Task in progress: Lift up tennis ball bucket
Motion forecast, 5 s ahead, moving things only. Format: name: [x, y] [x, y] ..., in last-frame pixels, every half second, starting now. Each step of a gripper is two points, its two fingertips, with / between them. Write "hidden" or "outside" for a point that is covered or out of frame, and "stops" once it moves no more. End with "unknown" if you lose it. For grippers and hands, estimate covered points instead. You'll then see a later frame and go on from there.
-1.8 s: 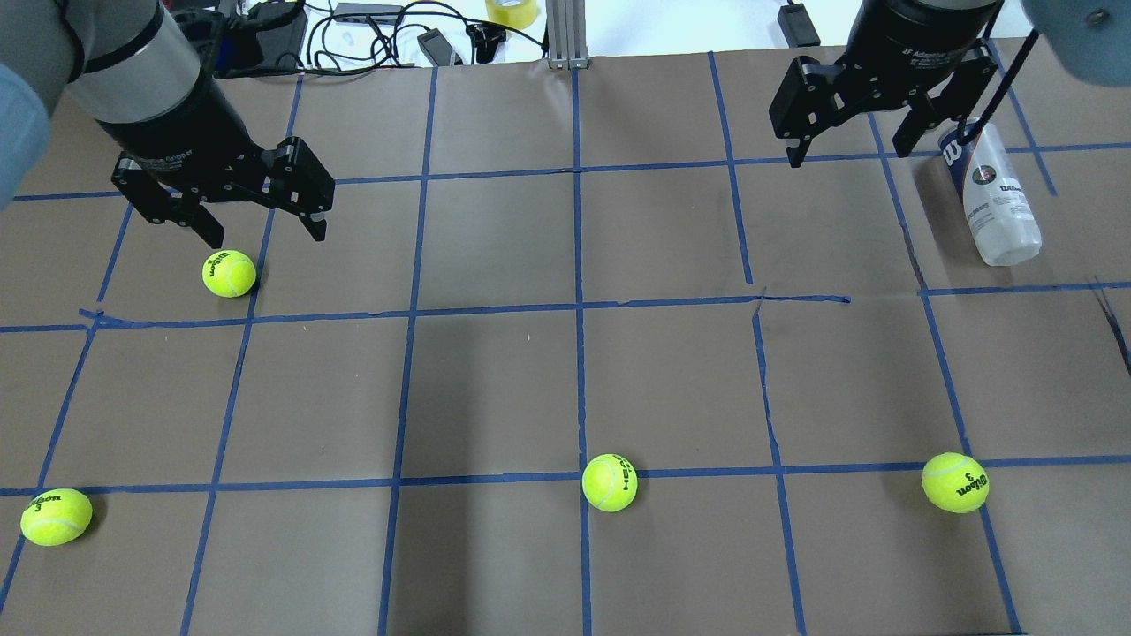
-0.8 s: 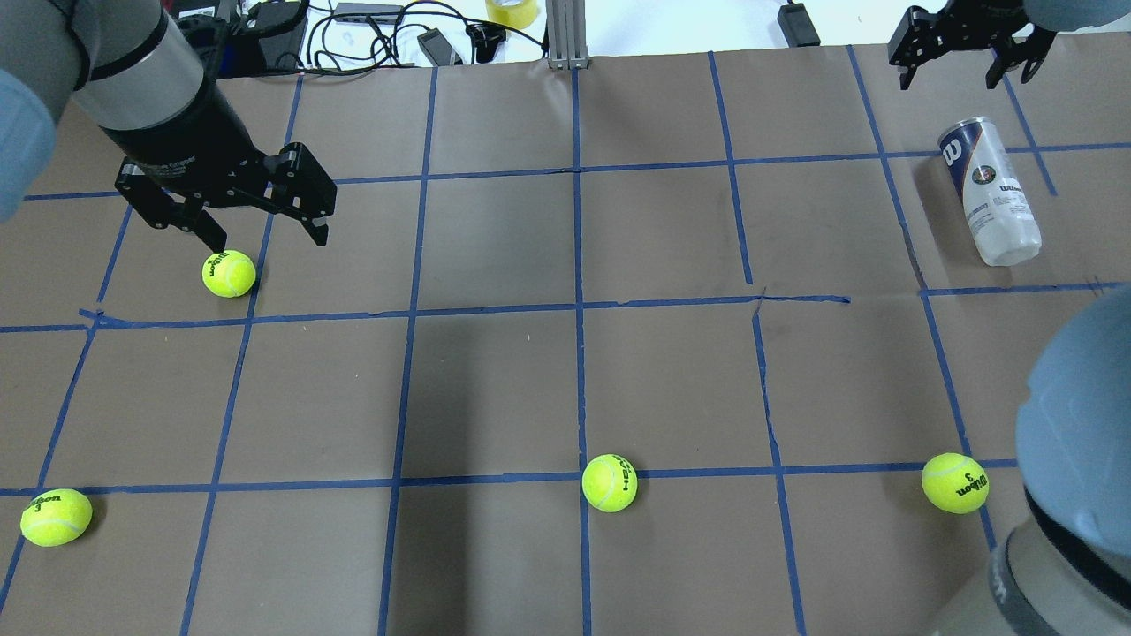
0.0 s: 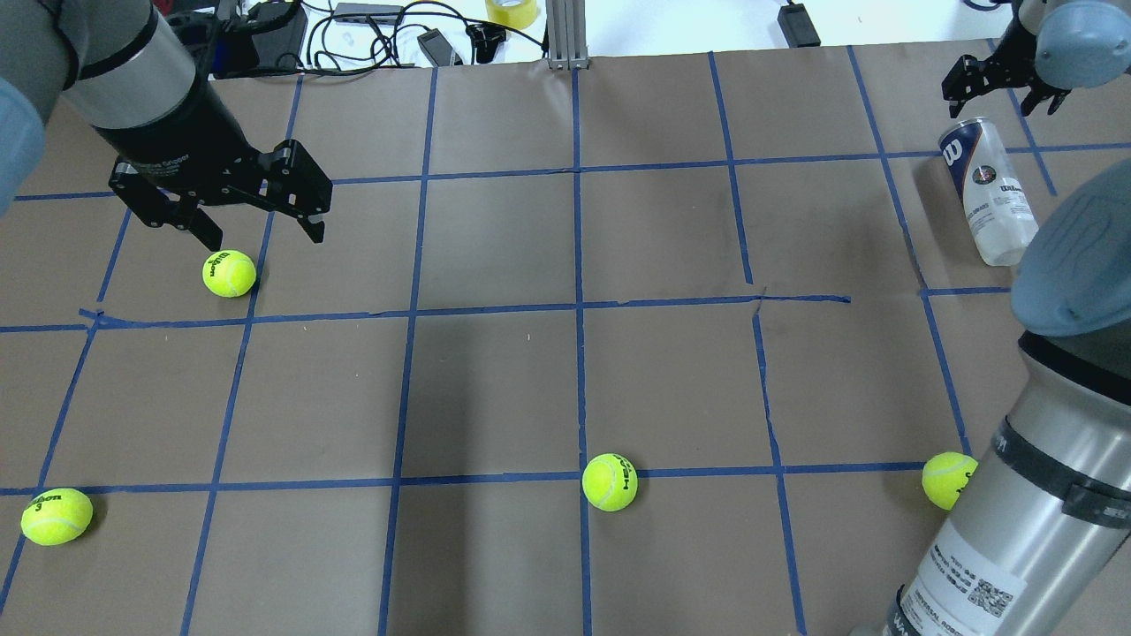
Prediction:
white and blue tennis ball can: [990, 191] [990, 191] [991, 186] [993, 178] [953, 158] [805, 172] [671, 210] [616, 232] [569, 252] [527, 271] [518, 280]
robot's left gripper: [221, 243]/[315, 235] [212, 240]/[307, 231] [187, 236]/[283, 224] [175, 235]/[272, 221] [165, 238]/[261, 222] [163, 242]/[260, 227] [164, 249]/[261, 234] [149, 217]/[248, 200] [150, 190]/[246, 173] [139, 193]/[237, 175] [133, 209]/[234, 190]
robot's right gripper: [953, 123]/[1016, 123] [942, 142]/[1001, 139] [943, 148]/[997, 141] [945, 138]/[990, 131] [893, 107]/[937, 93] [734, 144]/[768, 116] [598, 199]/[618, 159] [495, 270]/[495, 221] [476, 296]/[468, 250] [471, 306]/[463, 261] [474, 297]/[464, 240]

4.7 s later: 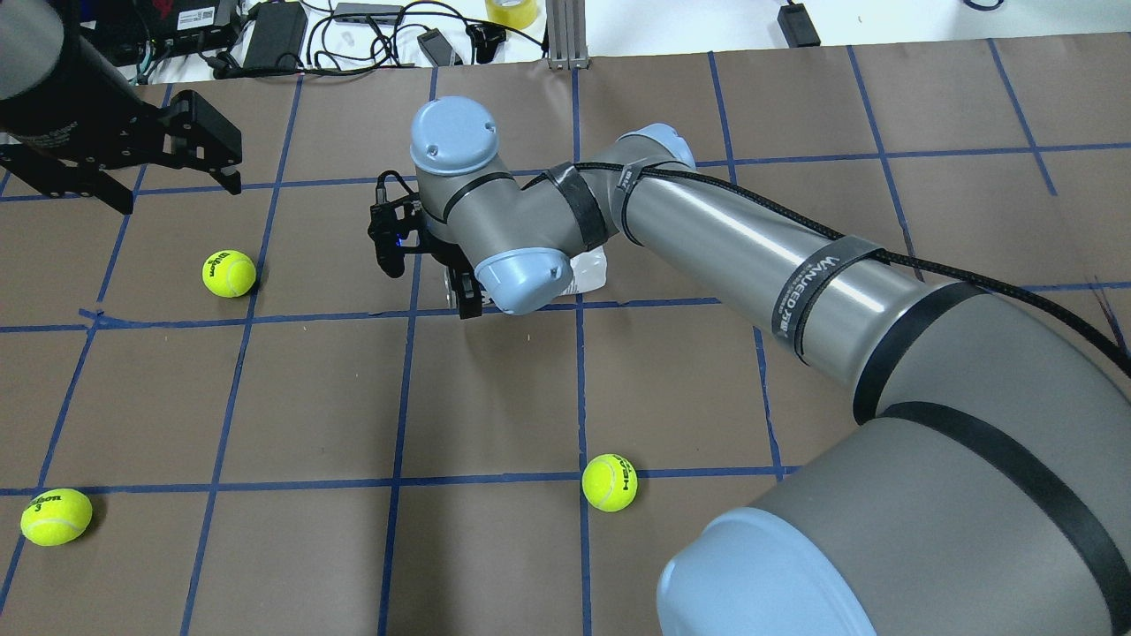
white and blue tennis ball can: [523, 276] [516, 283] [516, 283] [516, 283] [516, 283] [516, 283] [516, 283] [516, 283] [516, 283] [513, 274] [505, 251]
robot's left gripper: [135, 204]/[235, 185] [132, 210]/[233, 191] [115, 222]/[215, 201] [96, 240]/[192, 214] [163, 252]/[244, 222] [283, 253]/[339, 215] [343, 268]/[388, 228] [396, 280]/[433, 241] [431, 290]/[469, 255] [444, 297]/[480, 260] [466, 290]/[481, 274]
robot's right gripper: [468, 307]/[459, 258] [498, 264]/[492, 207] [596, 160]/[604, 100] [665, 136]/[679, 65] [716, 154]/[742, 74] [737, 154]/[801, 96] [733, 141]/[821, 116] [737, 142]/[829, 127] [747, 142]/[842, 132] stops

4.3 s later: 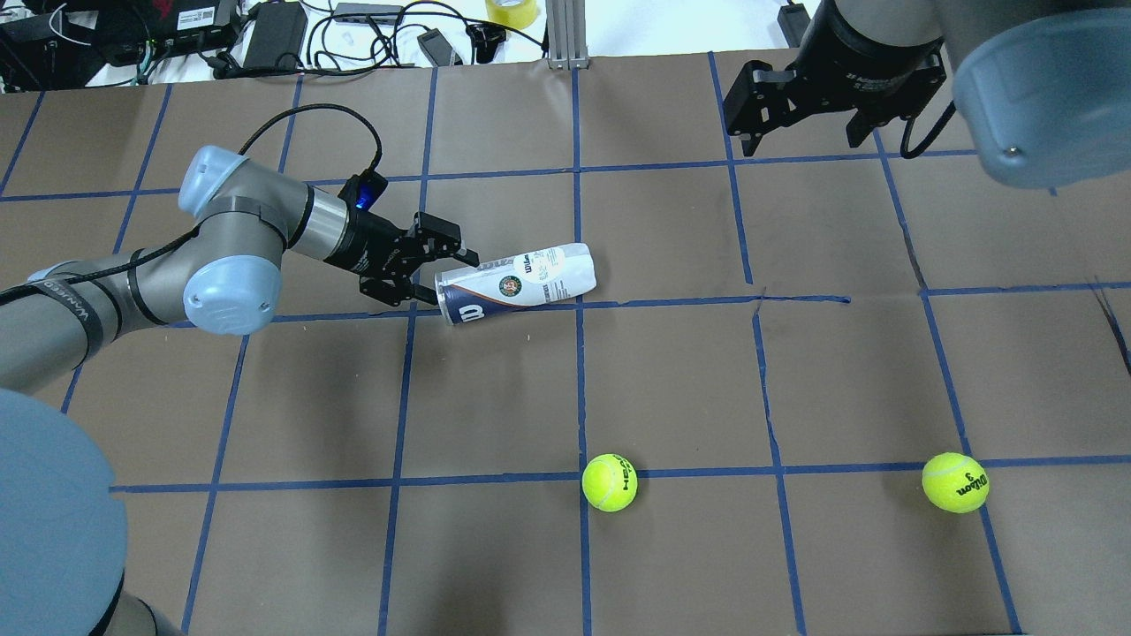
white and blue tennis ball can: [516, 283] [508, 260] [501, 238] [480, 199] [438, 149] [416, 150] [424, 150] [439, 173] [449, 177] [457, 182] [452, 189]
robot's left gripper: [438, 297]/[476, 262] [457, 297]/[484, 268] [464, 257]/[472, 246] [443, 147]/[445, 144] [411, 92]/[413, 89] [403, 99]/[407, 98] [422, 98]/[426, 97] [447, 130]/[451, 129] [458, 133]/[462, 132] [463, 138]/[467, 138] [466, 149]/[471, 148]
robot's right gripper: [749, 146]/[846, 139] [750, 145]/[846, 135] [769, 140]/[865, 132] [783, 140]/[878, 132] [782, 143]/[877, 133] [782, 144]/[876, 134] [781, 147]/[874, 137] stops

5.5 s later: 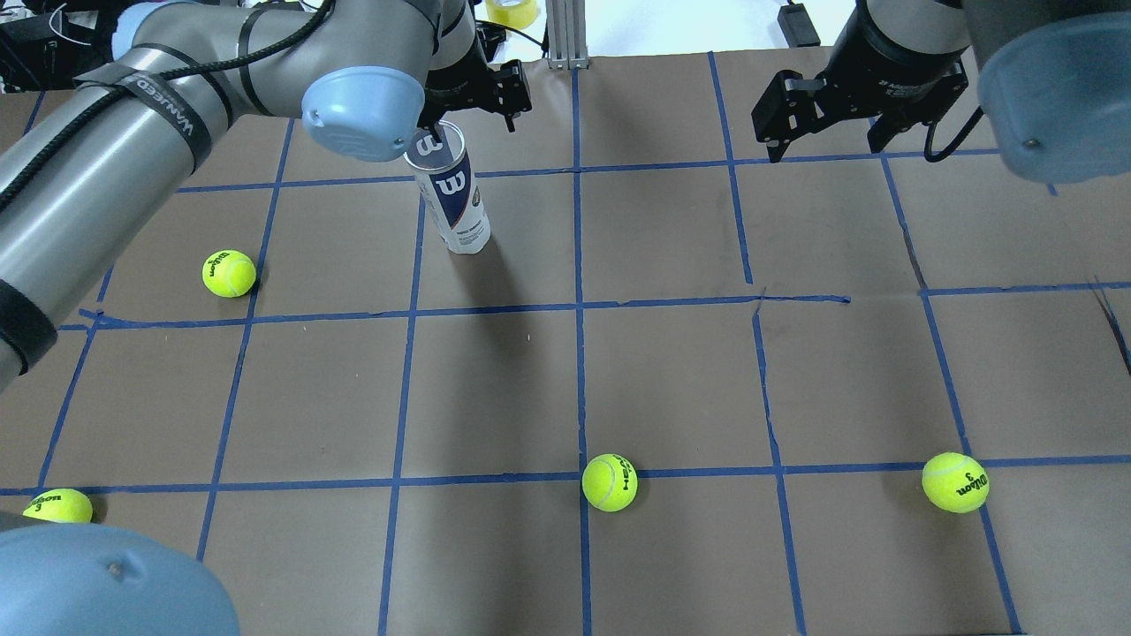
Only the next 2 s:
robot's left gripper: [442, 136]/[503, 126] [370, 94]/[454, 82] [270, 137]/[360, 120] [220, 164]/[310, 152] [222, 202]/[311, 198]

